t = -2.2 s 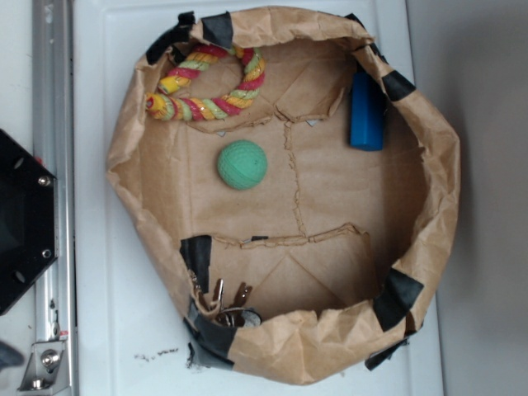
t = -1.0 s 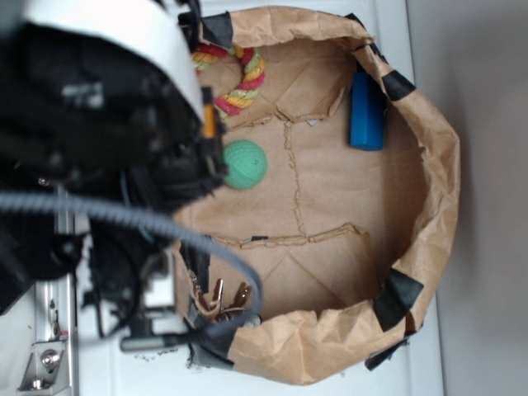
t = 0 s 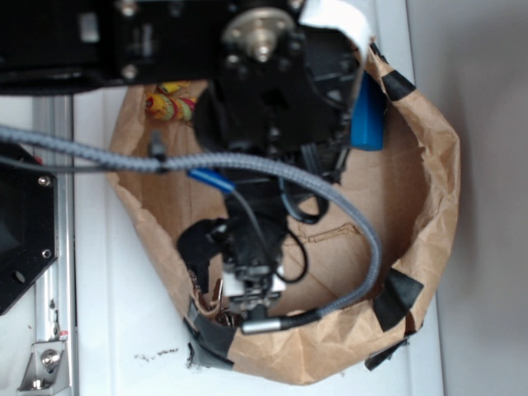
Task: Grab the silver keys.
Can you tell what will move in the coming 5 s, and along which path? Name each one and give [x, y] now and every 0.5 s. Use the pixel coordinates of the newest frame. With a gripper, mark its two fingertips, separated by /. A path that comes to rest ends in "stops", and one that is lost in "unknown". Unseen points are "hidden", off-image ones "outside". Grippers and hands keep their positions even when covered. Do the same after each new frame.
robot's right gripper: [241, 201]/[249, 295] [261, 189]/[268, 272] [267, 193]/[272, 271] [257, 209]/[258, 283] [256, 232]/[258, 304] [234, 250]/[230, 322] [222, 259]/[217, 331] [233, 270]/[229, 343] [254, 286]/[251, 360] [265, 277]/[263, 350] [273, 258]/[275, 331]

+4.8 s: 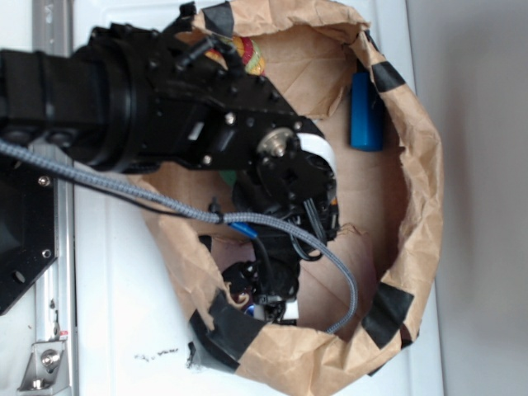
silver keys: [236, 311] [236, 311] [236, 314] [239, 313] [241, 312] [241, 309] [235, 293] [225, 267] stops
robot's right gripper: [271, 261]/[273, 334] [255, 285]/[250, 360] [229, 313]/[220, 391] [221, 331]/outside [224, 342]/outside [224, 359]/outside [225, 361]/[223, 385] [257, 314]/[258, 334] [287, 289]/[289, 313] [281, 281]/[286, 336] [266, 274]/[275, 353]

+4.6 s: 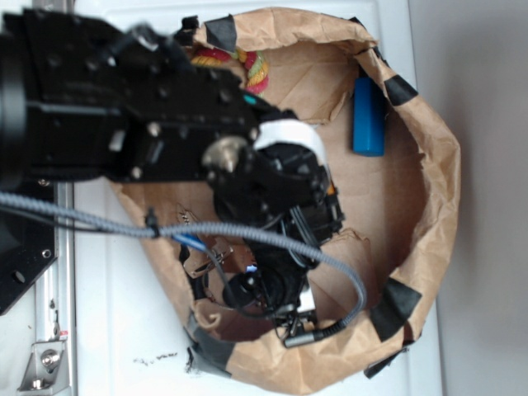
silver keys: [224, 264] [224, 264] [224, 264] [224, 264] [224, 264] [226, 268] [228, 276] [225, 284] [239, 274] [258, 260] [269, 252]
green ball: hidden hidden hidden hidden [236, 164] [240, 172] [234, 181] [229, 183] hidden hidden hidden
robot's right gripper: [279, 278]/[286, 341] [261, 274]/[269, 353] [250, 257]/[255, 334] [256, 250]/[261, 326] [236, 289]/[236, 366] [231, 310]/[232, 387] [232, 329]/[233, 376] [216, 342]/[215, 364] [253, 298]/[256, 320] [286, 246]/[293, 272] [281, 234]/[288, 259]

